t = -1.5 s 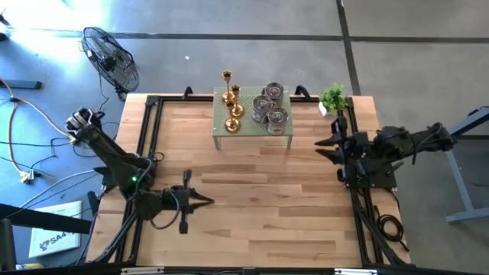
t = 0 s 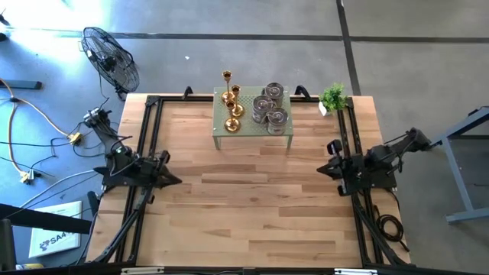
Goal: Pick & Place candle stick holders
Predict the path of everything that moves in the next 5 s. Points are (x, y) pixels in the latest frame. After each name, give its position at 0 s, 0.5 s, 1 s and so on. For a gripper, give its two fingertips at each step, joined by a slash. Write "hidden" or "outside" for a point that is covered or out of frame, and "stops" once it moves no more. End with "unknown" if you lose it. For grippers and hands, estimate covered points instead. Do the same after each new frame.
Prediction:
robot's left gripper: (182, 180)/(182, 180) (181, 190)/(181, 190) (178, 194)/(178, 194) (170, 207)/(170, 207) (175, 202)/(175, 203) (178, 199)/(178, 199) (186, 187)/(186, 188) (188, 182)/(188, 183) (190, 176)/(190, 177) (192, 171)/(191, 171) (192, 171)/(192, 171)
robot's right gripper: (318, 170)/(318, 170) (314, 168)/(314, 168) (311, 166)/(311, 166) (311, 166)/(311, 166) (310, 166)/(310, 166) (310, 160)/(310, 160) (310, 162)/(310, 162) (309, 157)/(309, 157) stops

